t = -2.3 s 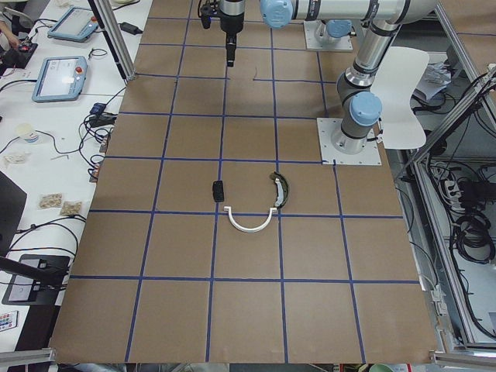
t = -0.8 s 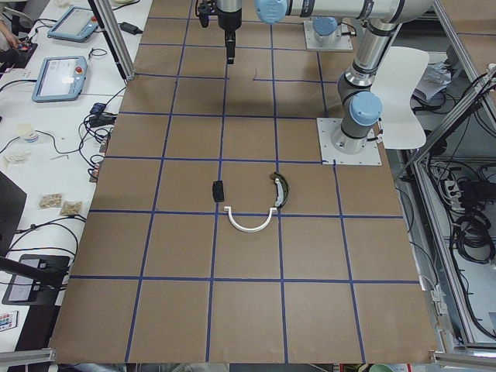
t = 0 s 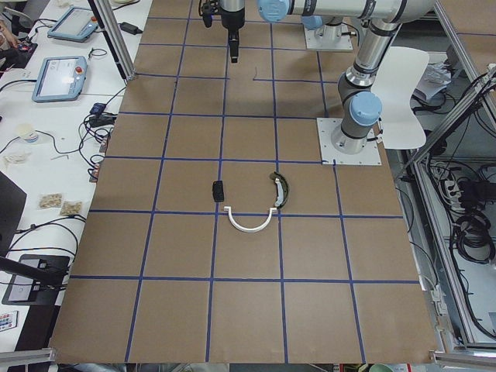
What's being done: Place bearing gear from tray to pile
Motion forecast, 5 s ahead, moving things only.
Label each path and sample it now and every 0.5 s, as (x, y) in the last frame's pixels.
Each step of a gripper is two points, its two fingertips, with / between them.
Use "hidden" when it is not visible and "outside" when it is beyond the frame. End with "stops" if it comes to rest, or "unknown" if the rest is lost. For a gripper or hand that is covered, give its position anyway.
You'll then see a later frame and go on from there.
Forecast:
robot's right gripper: outside outside outside outside outside outside outside outside outside outside (216, 29)/(218, 27)

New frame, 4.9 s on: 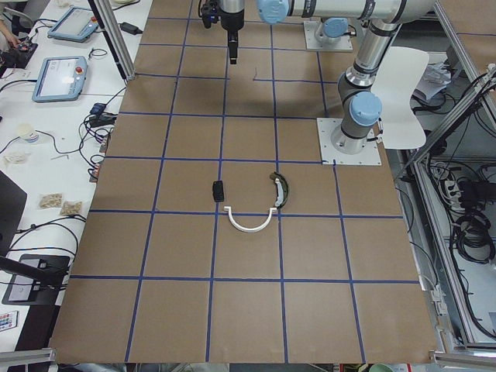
small black bearing gear: hidden hidden (238, 94) (238, 95) (238, 95) (238, 95) (238, 95) (238, 95) (237, 97) (235, 102) (227, 113)
robot's left gripper: (234, 64)/(233, 48) (234, 64)/(233, 48) (234, 64)/(233, 48) (234, 65)/(233, 49) (230, 70)/(228, 54) (235, 82)/(233, 69) (231, 94)/(233, 81) (234, 99)/(236, 87) (236, 101)/(237, 89) (238, 102)/(239, 92) (235, 98)/(235, 95)
robot's right gripper: (216, 24)/(218, 22) (223, 69)/(225, 67) (238, 91)/(241, 88) (235, 82)/(243, 74) (221, 31)/(228, 22) outside outside outside outside outside outside

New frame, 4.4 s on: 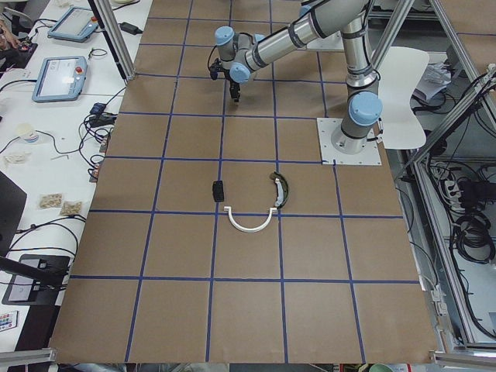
small black bearing gear: (236, 99) (228, 110) (220, 122) (219, 143) (225, 172) (228, 185) stops
small black bearing gear: hidden hidden hidden hidden (226, 5) hidden hidden hidden hidden (241, 88) (241, 88)
robot's left gripper: (237, 102)/(239, 91) (237, 99)/(237, 96) (220, 109)/(222, 106) (220, 160)/(222, 155) (230, 180)/(231, 175) (228, 187)/(230, 178) (218, 175)/(225, 157) (215, 140)/(221, 124) (216, 109)/(220, 95) (227, 85)/(228, 72) (235, 89)/(235, 78)
robot's right gripper: outside outside outside outside outside (223, 32)/(226, 31) (229, 68)/(232, 66) (241, 86)/(244, 84) (228, 69)/(239, 63) (225, 19)/(234, 12) outside

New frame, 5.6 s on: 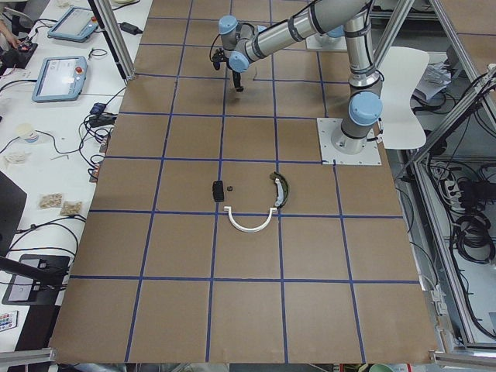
small black bearing gear: (241, 88) (240, 89) (238, 92) (230, 121) (222, 150) (221, 168) (225, 176) (227, 177) (229, 177) stops
robot's left gripper: (240, 92)/(239, 81) (240, 94)/(240, 84) (236, 91)/(237, 88) (217, 105)/(218, 102) (215, 147)/(216, 143) (222, 175)/(223, 171) (224, 178)/(225, 174) (226, 179)/(227, 174) (227, 180)/(228, 175) (226, 182)/(228, 170) (226, 177)/(229, 160)

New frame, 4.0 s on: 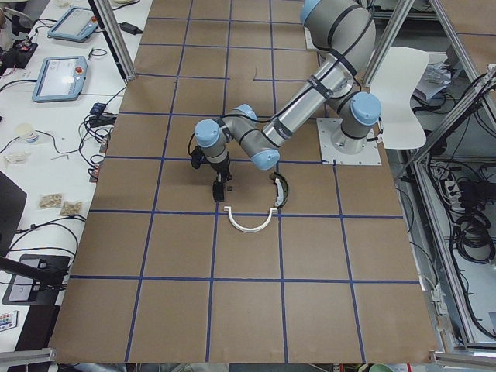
robot's left gripper: (227, 180)/(228, 175) (226, 182)/(228, 170) (226, 177)/(229, 160) (231, 180)/(233, 163) (234, 180)/(234, 163) (233, 179)/(233, 162) (224, 154)/(225, 137) (219, 92)/(221, 76) (223, 60)/(225, 45) (231, 61)/(232, 46) (232, 62)/(233, 46)
robot's right gripper: outside outside outside outside (245, 0)/outside (245, 1)/outside outside outside outside outside outside

